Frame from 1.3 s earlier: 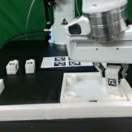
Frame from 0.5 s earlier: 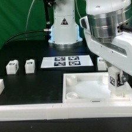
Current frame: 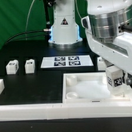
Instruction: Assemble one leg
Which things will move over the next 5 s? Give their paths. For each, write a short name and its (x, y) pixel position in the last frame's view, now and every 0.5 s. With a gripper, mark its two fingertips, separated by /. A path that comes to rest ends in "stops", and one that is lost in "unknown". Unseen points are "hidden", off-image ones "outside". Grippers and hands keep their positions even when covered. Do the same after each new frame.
gripper: (113, 73)/(127, 82) (106, 76)/outside (103, 80)/(129, 75) (108, 79)/(124, 76) (110, 79)/(122, 76) (111, 77)/(123, 79) (114, 76)/(122, 80) (113, 74)/(125, 82) (109, 74)/outside (102, 80)/(129, 75) (102, 81)/(127, 74)

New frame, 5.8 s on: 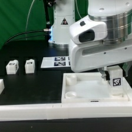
gripper: (109, 79)/(121, 76) (112, 77)/(124, 78) (114, 76)/(123, 80) (113, 74)/(128, 82) (107, 75)/outside (103, 80)/(129, 76) (106, 84)/(128, 76) (110, 82)/(125, 77) (112, 82)/(122, 78) (111, 80)/(124, 80) (112, 79)/(122, 83)

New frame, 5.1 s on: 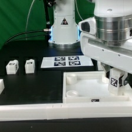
gripper: (112, 79)/(121, 83) (110, 78)/(122, 84) (103, 79)/(130, 82) (102, 79)/(129, 76) (102, 82)/(126, 75) (108, 81)/(124, 76) (111, 80)/(122, 77) (111, 79)/(124, 79) (112, 77)/(123, 81) (114, 76)/(121, 82) (112, 75)/(123, 84)

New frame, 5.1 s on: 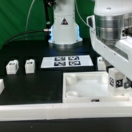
white table leg with tags: (117, 81) (117, 81) (117, 81) (117, 81) (116, 81) (117, 81) (117, 82) (118, 83) (118, 83) (118, 85) (118, 85)
gripper: (112, 75)/(123, 84) (107, 77)/outside (105, 80)/(131, 78) (105, 81)/(130, 76) (112, 80)/(123, 78) (112, 79)/(124, 79) (112, 77)/(124, 80) (114, 76)/(121, 82) (114, 74)/(122, 85) (110, 74)/(127, 86) (104, 77)/(130, 82)

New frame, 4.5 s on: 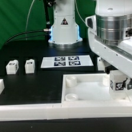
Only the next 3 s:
white table leg with tags: (118, 85) (118, 85) (118, 85) (118, 85) (118, 85) (114, 84) (110, 84)
white square tabletop: (95, 90) (95, 90) (95, 90) (96, 90) (96, 90) (92, 89) (88, 88)
gripper: (110, 74)/(127, 86) (104, 77)/(130, 82) (103, 80)/(131, 79) (107, 80)/(129, 79) (112, 80)/(124, 79) (106, 77)/(118, 81) (98, 76)/(115, 83)

